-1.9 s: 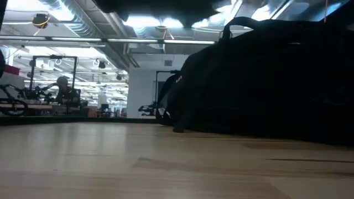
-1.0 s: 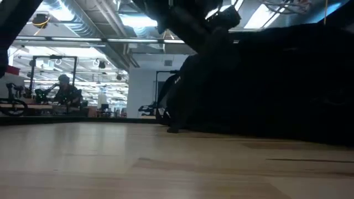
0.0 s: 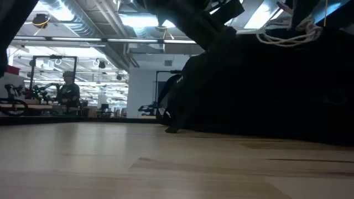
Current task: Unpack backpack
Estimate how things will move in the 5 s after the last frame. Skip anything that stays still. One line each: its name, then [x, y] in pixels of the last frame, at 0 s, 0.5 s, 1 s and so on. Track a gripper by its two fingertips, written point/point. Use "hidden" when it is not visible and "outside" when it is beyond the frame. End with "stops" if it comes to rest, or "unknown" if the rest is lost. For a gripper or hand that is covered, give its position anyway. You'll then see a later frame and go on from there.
coiled white cable: [290, 31] [277, 36] [265, 42] [257, 50] [253, 61] stops
left gripper: [237, 67]/[242, 64] [230, 70]/[235, 67] [223, 73]/[228, 71] [220, 74]/[225, 72] [219, 74]/[224, 72] [218, 68]/[223, 66] [215, 65]/[220, 63] [209, 67]/[214, 65] [203, 70]/[209, 68] [219, 62]/[224, 60] [226, 61]/[231, 59]
right gripper: [292, 32]/[299, 30] [280, 37]/[286, 35] [268, 42]/[274, 40] [263, 52]/[270, 50] [263, 64]/[271, 64] [261, 55]/[268, 54] [259, 39]/[271, 37] [267, 52]/[282, 51] [273, 66]/[287, 66] [269, 36]/[278, 35] [273, 10]/[278, 9]

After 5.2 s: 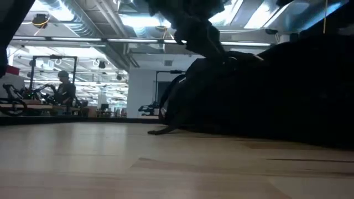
black backpack: [274, 91] [274, 92] [274, 93] [274, 93] [270, 90] [263, 85] [260, 83] [260, 83] [259, 76] [258, 68] [264, 62]
left gripper: [222, 64]/[228, 61] [227, 68]/[234, 66] [217, 79]/[223, 77] [216, 75]/[222, 74] [230, 51]/[235, 49] [239, 34]/[245, 32] [243, 31]/[248, 29] [243, 33]/[248, 30] outside outside outside
right gripper: [277, 6]/[282, 6] outside outside outside [303, 9]/[309, 8] [299, 14]/[307, 14] [294, 24]/[306, 25] [296, 27]/[306, 27] outside outside outside

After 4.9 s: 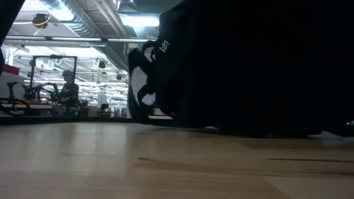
black backpack: [265, 60] [260, 69] [260, 67] [254, 66] [249, 63] [233, 62] [192, 73] [176, 83] [174, 84] [173, 85] [171, 86]

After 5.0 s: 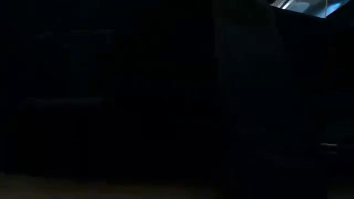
black backpack: [171, 86] [171, 86] [171, 86] [171, 83] [166, 86] [160, 91] [160, 91] [159, 92] [157, 95] [155, 96] [153, 98]
right gripper: outside [282, 14]/[301, 15] [301, 23]/[315, 24] outside outside outside outside outside outside outside [224, 33]/[232, 36]

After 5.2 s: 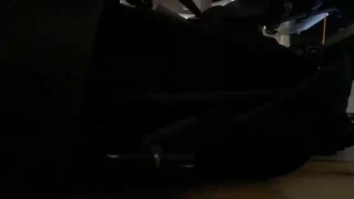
left gripper: [148, 19]/[204, 18] [148, 18]/[207, 14] [145, 19]/[204, 17] [144, 19]/[203, 17] [145, 20]/[202, 18] [145, 21]/[200, 19] [144, 21]/[199, 19] [146, 21]/[197, 18] [157, 25]/[193, 19] [161, 27]/[195, 16] [151, 21]/[217, 10]
right gripper: [224, 33]/[232, 36] [224, 33]/[232, 36] [224, 33]/[232, 36] [224, 33]/[232, 36] [224, 33]/[232, 36] [224, 33]/[232, 36] [223, 34]/[232, 36] [223, 34]/[231, 37] [230, 36]/[238, 39] [238, 35]/[245, 39] [236, 29]/[242, 33]

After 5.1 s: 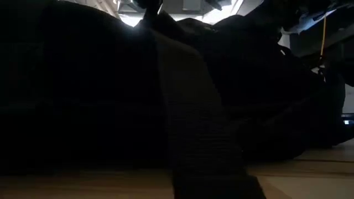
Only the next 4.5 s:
black backpack: [152, 93] [152, 93] [152, 93] [152, 93] [152, 93] [153, 93] [155, 92] [157, 91] [159, 90] [152, 88]
left gripper: [149, 19]/[221, 9] [155, 16]/[220, 16] [157, 24]/[211, 29] [158, 31]/[208, 35] [154, 34]/[197, 38] [136, 36]/[168, 37] [125, 38]/[167, 36] [127, 39]/[179, 36] [132, 36]/[145, 34] outside
right gripper: [235, 28]/[242, 32] [235, 28]/[242, 32] [235, 28]/[242, 32] [235, 28]/[242, 32] [235, 29]/[241, 34] [235, 31]/[241, 35] [238, 29]/[245, 33] [242, 25]/[248, 29] [239, 19]/[246, 23] [239, 25]/[246, 29]

